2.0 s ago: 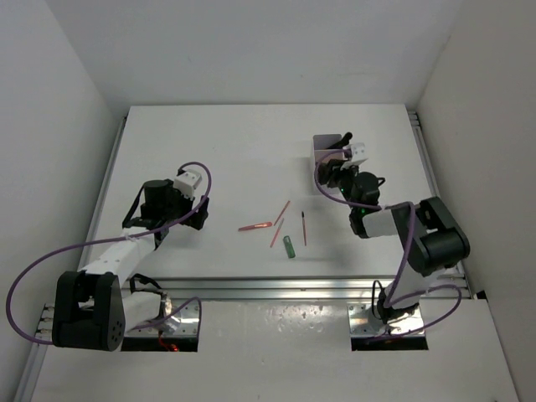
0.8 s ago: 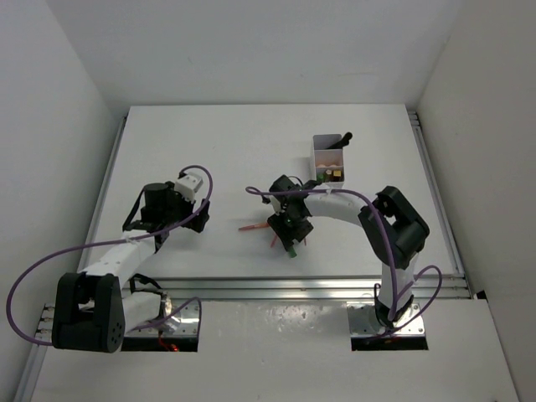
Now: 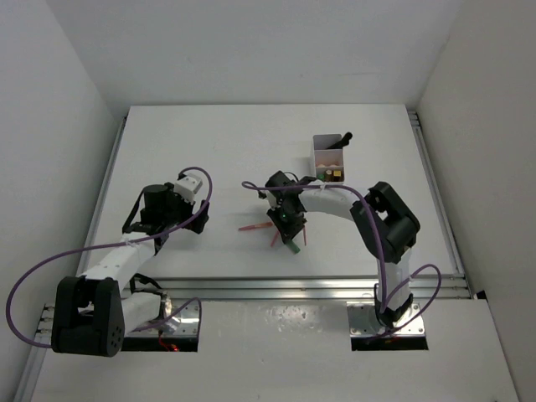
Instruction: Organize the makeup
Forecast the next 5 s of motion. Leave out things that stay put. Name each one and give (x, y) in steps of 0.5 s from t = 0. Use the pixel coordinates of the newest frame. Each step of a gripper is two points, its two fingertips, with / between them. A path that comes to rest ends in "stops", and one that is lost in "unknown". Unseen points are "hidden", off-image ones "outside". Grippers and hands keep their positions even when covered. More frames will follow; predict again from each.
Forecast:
green tube: (291, 245) (298, 217) (311, 194) (324, 171) (321, 175) stops
thick coral makeup brush: (255, 226) (255, 226) (255, 226) (255, 226) (255, 226) (255, 226) (255, 226) (255, 226) (257, 227) (247, 187) (270, 153)
robot's left gripper: (185, 204)/(208, 217) (185, 205)/(208, 218) (185, 206)/(208, 218) (184, 204)/(207, 216) (184, 203)/(207, 215) (186, 201)/(207, 216) (240, 194)/(242, 220) (255, 220)/(252, 237) (254, 229)/(254, 229) (240, 212)/(240, 212) (275, 141)/(275, 141)
robot's right gripper: (286, 240)/(290, 238) (314, 165)/(318, 164) (322, 163)/(326, 162) (325, 165)/(329, 164) (325, 170)/(329, 169) (319, 166)/(339, 161) (322, 161)/(347, 153) (323, 199)/(347, 188) (324, 199)/(348, 188) (327, 192)/(353, 181) (300, 142)/(318, 138)

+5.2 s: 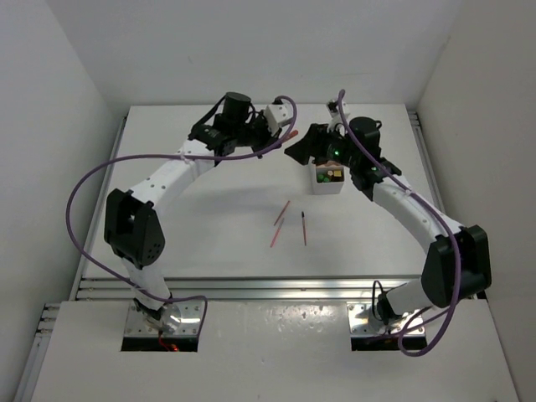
thick coral makeup brush: (281, 141) (286, 151) (293, 150) (311, 147) (331, 142) hidden hidden hidden (330, 147) stops
robot's left gripper: (281, 144)/(281, 144) (286, 157)/(286, 157) (288, 156)/(288, 156) (267, 148)/(280, 170) (231, 173)/(247, 194) (224, 172)/(241, 192) (224, 175)/(241, 194) (212, 192)/(230, 210) (205, 194)/(224, 211) stops
robot's right gripper: (286, 149)/(299, 147) (288, 146)/(296, 146) (289, 147)/(290, 147) (315, 141)/(316, 141) (332, 134)/(333, 134) (323, 135)/(331, 135) (315, 135)/(332, 130) (286, 204)/(293, 201) (300, 223)/(307, 220) (306, 224)/(312, 222) (306, 225)/(311, 224)

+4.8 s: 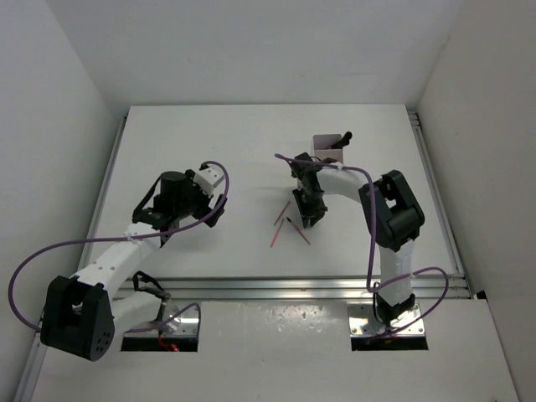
thin pink brush with black tip: (298, 230) (298, 230) (299, 230) (303, 207) (316, 149) (327, 128) hidden hidden hidden hidden hidden
robot's left gripper: (204, 193)/(224, 210) (204, 193)/(224, 210) (203, 193)/(223, 209) (203, 193)/(223, 210) (203, 196)/(223, 212) (204, 196)/(224, 212) (204, 194)/(224, 210) (204, 193)/(224, 209) (203, 201)/(223, 218) (202, 205)/(222, 222) (200, 207)/(221, 223)
robot's right gripper: (306, 226)/(311, 225) (294, 231)/(301, 227) (295, 225)/(297, 224) (302, 210)/(303, 210) (322, 115)/(323, 115) (328, 118)/(329, 118) (324, 139)/(336, 139) (302, 135)/(326, 133) (287, 195)/(302, 197) (280, 204)/(293, 206) (284, 206)/(288, 207)

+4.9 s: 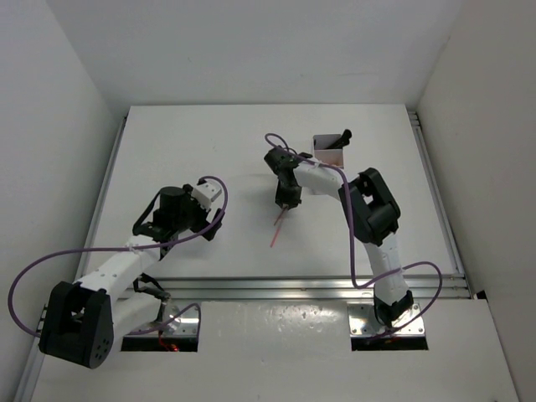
thin rose-gold makeup brush: (281, 213) (272, 203) (274, 159) (315, 132) hidden hidden hidden hidden hidden hidden hidden
robot's right gripper: (284, 206)/(290, 207) (276, 197)/(277, 197) (262, 170)/(263, 170) (322, 120)/(323, 120) (330, 127)/(331, 127) (330, 123)/(330, 123) (331, 126)/(331, 127) (326, 139)/(338, 140) (303, 144)/(329, 144) (273, 212)/(289, 216) (280, 230)/(287, 233)

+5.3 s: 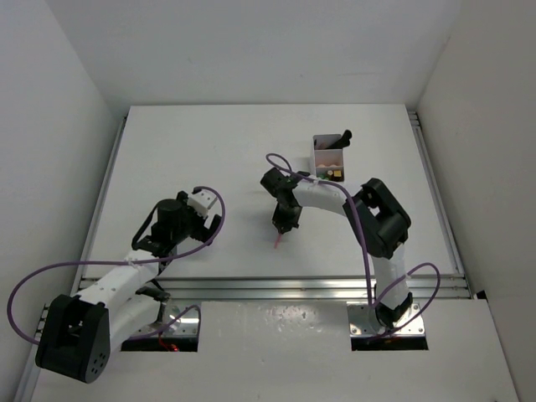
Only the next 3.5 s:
thin pink makeup brush: (280, 234) (282, 193) hidden hidden (316, 144) stops
robot's left gripper: (197, 209)/(219, 226) (192, 210)/(215, 225) (180, 213)/(204, 224) (180, 220)/(203, 230) (181, 218)/(204, 228) stops
robot's right gripper: (283, 231)/(284, 231) (282, 196)/(283, 196) (317, 122)/(318, 122) (321, 131)/(322, 131) (317, 135)/(331, 136) (343, 107)/(374, 110) (387, 177)/(411, 194) (376, 193)/(399, 213)

